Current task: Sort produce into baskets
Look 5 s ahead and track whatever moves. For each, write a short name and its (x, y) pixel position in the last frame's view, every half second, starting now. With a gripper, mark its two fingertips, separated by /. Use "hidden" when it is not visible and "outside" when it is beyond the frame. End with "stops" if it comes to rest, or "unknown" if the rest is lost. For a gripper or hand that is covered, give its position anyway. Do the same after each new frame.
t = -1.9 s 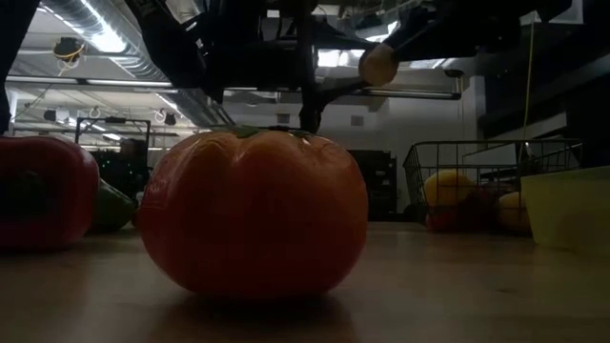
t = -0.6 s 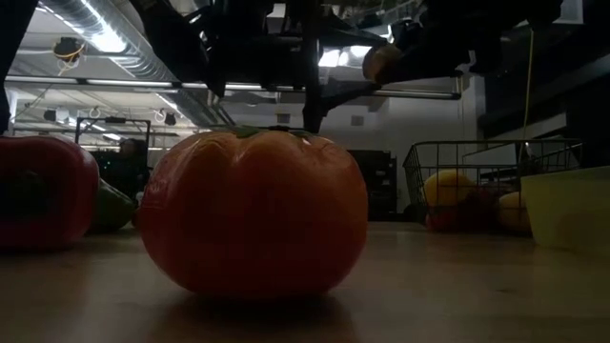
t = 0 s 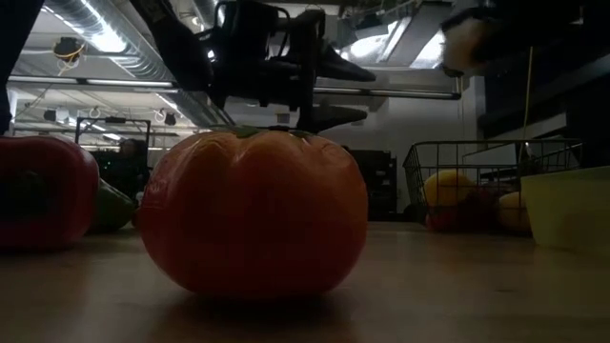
robot's left gripper: (368, 114)/(374, 80) (364, 119)/(372, 90) (349, 134)/(357, 112) (331, 152)/(341, 137) (302, 150)/(313, 143) (244, 177)/(254, 175) (225, 192)/(234, 192) (220, 204)/(226, 206) (218, 206)/(225, 206) (264, 198)/(273, 189) (359, 126)/(367, 109)
robot's right gripper: (478, 46)/(450, 56) outside outside outside outside outside stops

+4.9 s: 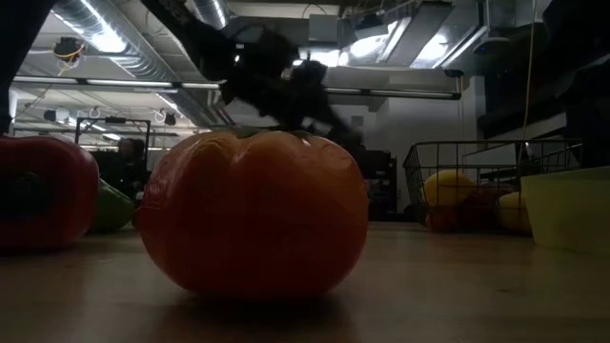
small dark round fruit: (349, 152) (384, 70) (433, 82) (435, 120) (437, 151) hidden hidden hidden hidden hidden hidden
robot's left gripper: (343, 146)/(350, 130) (380, 72)/(391, 56) (427, 82)/(442, 67) (431, 113)/(446, 101) (426, 123)/(450, 105) (408, 102)/(430, 78) (353, 76)/(366, 47) (311, 61)/outside (286, 20)/outside (279, 28)/outside (270, 34)/outside

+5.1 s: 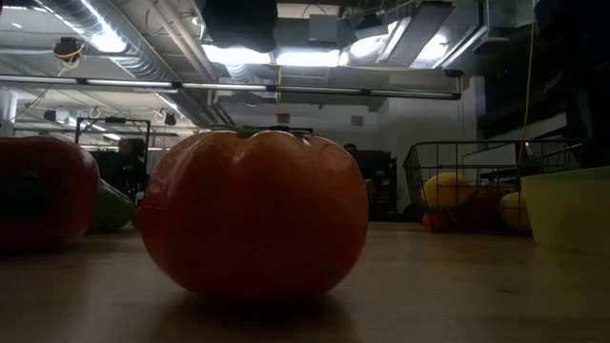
red tomato: (254, 214) (254, 214) (262, 217) (279, 216) (336, 175) (403, 126) (457, 83) (461, 70) (466, 56) (470, 51) (472, 77)
robot's left gripper: (263, 45)/outside (234, 111)/outside (261, 194)/(177, 114) (285, 237)/(216, 223) (305, 233)/(288, 209) (376, 188)/(389, 152) (445, 110)/(462, 42) (452, 92)/(464, 21) (463, 74)/outside (463, 75)/(472, 1) (461, 81)/(466, 4)
robot's right gripper: outside outside/(608, 130) outside/(606, 130) outside/(600, 129) outside/(566, 115) (564, 46)/(499, 75) (512, 51)/(463, 50) (503, 30)/(452, 23) (494, 25)/(454, 20) (494, 26)/(456, 21) (493, 32)/(455, 27)

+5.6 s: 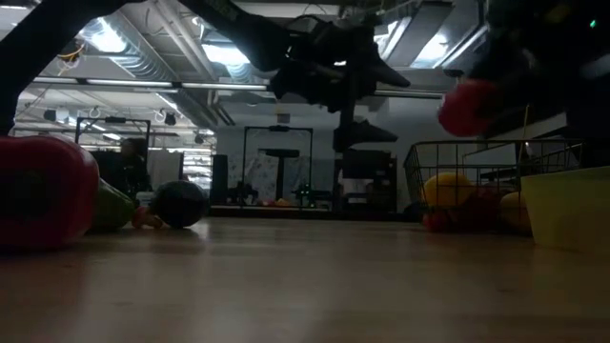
red tomato: (474, 108) (496, 135) (518, 162) (527, 173) stops
dark purple eggplant: (179, 204) (179, 204) (179, 204) (179, 204) (179, 204) (179, 204) (179, 204) (181, 204) (274, 158) (324, 101) (374, 43)
robot's left gripper: (397, 136)/(406, 85) (402, 134)/(412, 80) (394, 127)/(402, 73) (265, 132)/(276, 111) (196, 159)/(208, 152) (181, 197)/(194, 197) (182, 214)/(197, 216) (186, 216)/(200, 214) (276, 179)/(298, 156) (377, 87)/(387, 45) (394, 55)/(399, 8)
robot's right gripper: (478, 105)/(466, 85) (487, 133)/(475, 117) (494, 144)/(475, 122) (494, 143)/(476, 123) (496, 144)/(476, 125) (496, 144)/(477, 125) (496, 144)/(477, 125) (500, 146)/(478, 128) (474, 115)/(461, 99) (425, 46)/(408, 54) (406, 8)/(383, 24)

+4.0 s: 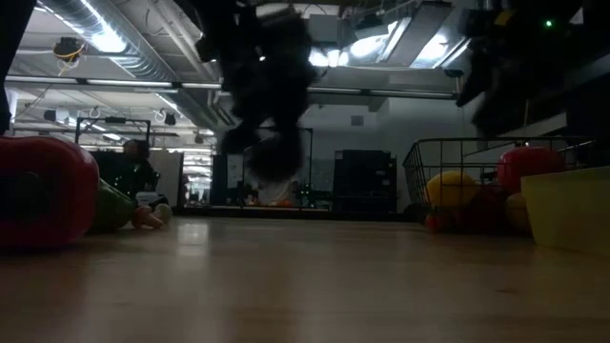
dark purple eggplant: (274, 158) (324, 101) (374, 43) (390, 20) (392, 16) (392, 16) (396, 20) (485, 37) (584, 73) hidden hidden
robot's left gripper: (276, 179)/(298, 156) (377, 87)/(387, 45) (394, 55)/(399, 8) (403, 28)/outside (404, 29)/outside (404, 29)/outside (399, 48)/outside (377, 71)/(373, 5) (356, 89)/(357, 19) (213, 145)/(225, 112) (156, 175)/(174, 177)
robot's right gripper: (474, 115)/(461, 99) (425, 46)/(408, 54) (406, 8)/(383, 24) outside/(370, 10) outside/(372, 11) outside/(372, 11) (396, 2)/(376, 15) (498, 9)/(454, 34) outside/(605, 95) outside outside

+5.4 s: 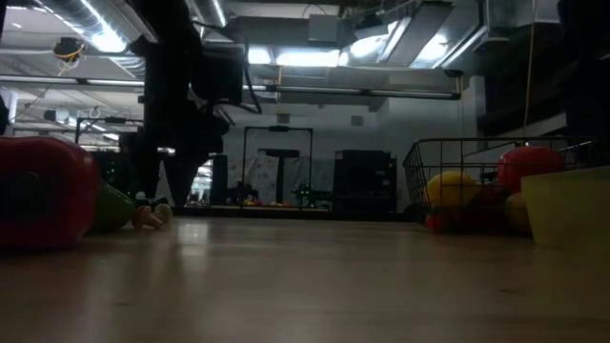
small pale vegetable: (162, 214) (162, 214) (188, 203) (231, 183) (274, 164) (300, 130) (316, 87) (332, 43) (338, 26) stops
robot's left gripper: (151, 199)/(178, 207) (155, 213)/(181, 221) (157, 218)/(172, 222) (169, 222)/(177, 223) (258, 193)/(267, 185) (326, 116)/(332, 99) (346, 48)/(350, 27) (347, 37)/(350, 14) (347, 35)/(350, 12) (347, 35)/(350, 12) (347, 33)/(350, 5)
robot's right gripper: outside outside outside outside outside/(598, 120) (460, 11)/(441, 35) outside outside outside (335, 3)/(335, 7) (335, 1)/(334, 5)

